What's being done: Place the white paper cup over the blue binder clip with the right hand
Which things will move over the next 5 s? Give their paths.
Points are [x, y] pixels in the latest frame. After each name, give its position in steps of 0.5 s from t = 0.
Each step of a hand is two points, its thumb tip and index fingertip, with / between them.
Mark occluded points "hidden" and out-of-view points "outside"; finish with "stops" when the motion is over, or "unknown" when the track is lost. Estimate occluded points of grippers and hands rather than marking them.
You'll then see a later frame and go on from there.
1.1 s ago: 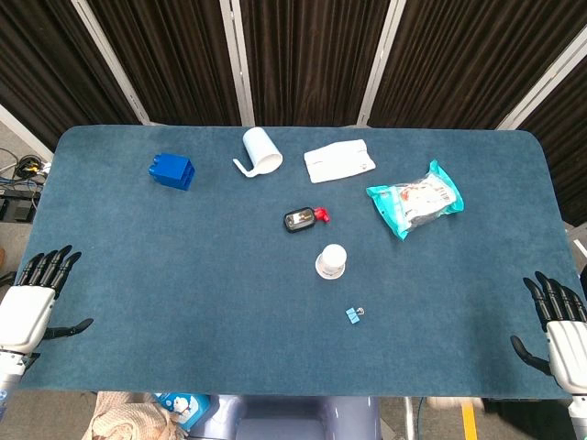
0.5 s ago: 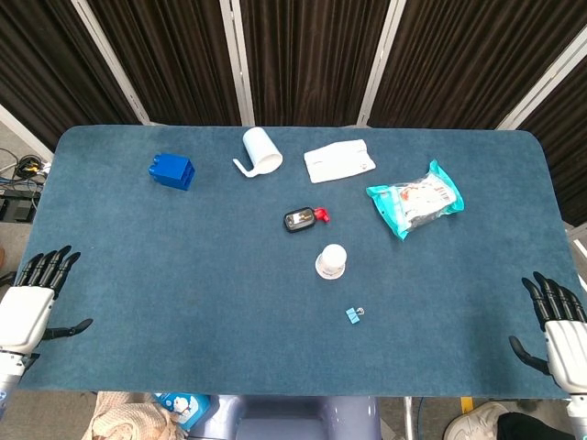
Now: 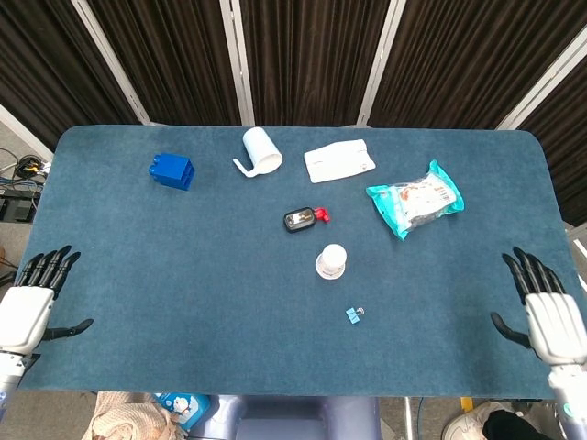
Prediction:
white paper cup: [331, 261] [331, 261] [331, 261] [331, 261] [331, 264] [330, 268] [330, 277] [344, 303] [351, 307] [356, 313] [357, 317]
right hand: [492, 313]/[503, 254] [421, 275]/[421, 218] [359, 270]/[351, 218] [332, 280]/[321, 231] [327, 278]/[320, 245] [323, 275]/[322, 267] [323, 285]/[322, 276] [336, 312]/[335, 304] [342, 316]/[341, 309] [349, 322]/[342, 297] [382, 322]/[370, 267]

